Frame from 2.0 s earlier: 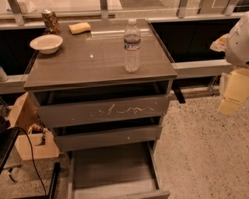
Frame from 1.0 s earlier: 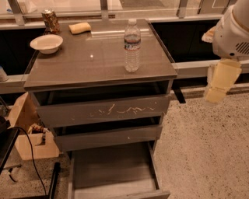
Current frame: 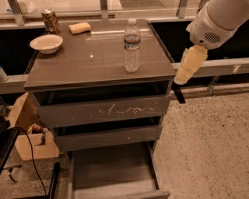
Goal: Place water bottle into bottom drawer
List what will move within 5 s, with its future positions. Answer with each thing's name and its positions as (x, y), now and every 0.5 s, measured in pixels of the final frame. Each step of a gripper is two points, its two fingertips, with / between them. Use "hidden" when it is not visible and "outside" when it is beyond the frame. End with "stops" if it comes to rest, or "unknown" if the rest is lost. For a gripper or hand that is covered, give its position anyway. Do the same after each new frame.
robot gripper with yellow fingers: (179, 82)/(187, 29) (170, 76)/(179, 30) (164, 72)/(173, 30) (162, 72)/(172, 30) (155, 70)/(167, 31) (151, 69)/(165, 33) (148, 66)/(161, 33) (145, 65)/(157, 33) (141, 64)/(152, 33) (136, 63)/(147, 32) (132, 61)/(142, 31)

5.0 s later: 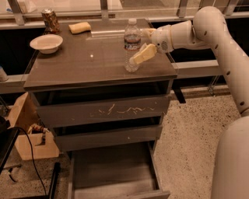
clear plastic water bottle: (132, 47) (132, 47) (131, 46) (129, 45) (129, 45) (128, 44) (126, 40) (129, 30) (139, 27) (146, 29) (143, 39)
robot gripper with yellow fingers: (132, 61)/(142, 31) (122, 63)/(134, 34) (120, 63)/(132, 35) (120, 57)/(127, 41) (120, 54)/(125, 43) (119, 54)/(124, 42) (118, 51)/(123, 40) (120, 42)/(125, 30) (129, 40)/(134, 27) (135, 44)/(140, 29) (131, 55)/(137, 39)

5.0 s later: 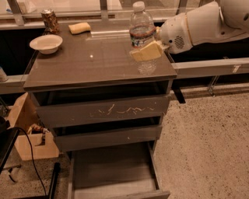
clear plastic water bottle: (143, 39) (145, 46) (144, 70) (141, 94) (137, 109) (136, 120) (137, 123) (136, 130) (134, 135) (132, 140) (129, 146)
robot gripper with yellow fingers: (131, 55)/(137, 39) (133, 63)/(138, 47) (131, 86)/(136, 69) (128, 109)/(134, 91) (126, 122)/(131, 105) (125, 132)/(130, 115) (126, 134)/(131, 118) (126, 139)/(131, 125) (124, 143)/(129, 130) (122, 148)/(127, 135) (120, 154)/(125, 141)

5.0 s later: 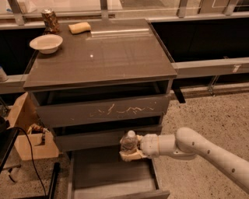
clear plastic water bottle: (129, 146) (128, 154) (125, 161) (124, 161) (123, 159) (121, 160) (120, 161) (119, 163) (119, 165) (120, 167) (120, 168)
robot gripper with yellow fingers: (120, 154)/(125, 141) (119, 162)/(123, 150) (117, 168)/(120, 157) (116, 167)/(119, 157) (115, 166)/(118, 156) (114, 166)/(117, 156) (114, 167)/(116, 157) (114, 170)/(116, 160) (114, 172)/(116, 162) (114, 175)/(116, 164) (114, 176)/(116, 166)

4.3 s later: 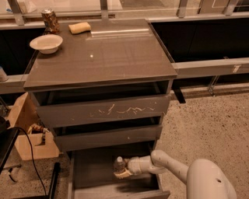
clear plastic water bottle: (119, 167) (120, 168) (120, 169) (120, 170) (118, 171) (116, 172) (113, 173) (109, 174) (107, 175) stops
robot gripper with yellow fingers: (114, 174)/(116, 164) (114, 175)/(116, 165) (114, 176)/(116, 167) (114, 177)/(116, 168) (112, 178)/(114, 168) (111, 179)/(113, 169) (108, 180)/(109, 170) (104, 181)/(105, 171) (102, 182)/(103, 172) stops

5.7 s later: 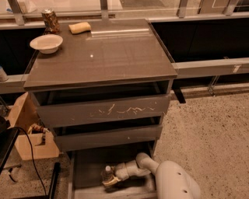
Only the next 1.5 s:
robot gripper with yellow fingers: (103, 183)/(104, 173) (103, 184)/(104, 173) (107, 189)/(104, 168) (111, 194)/(104, 162)

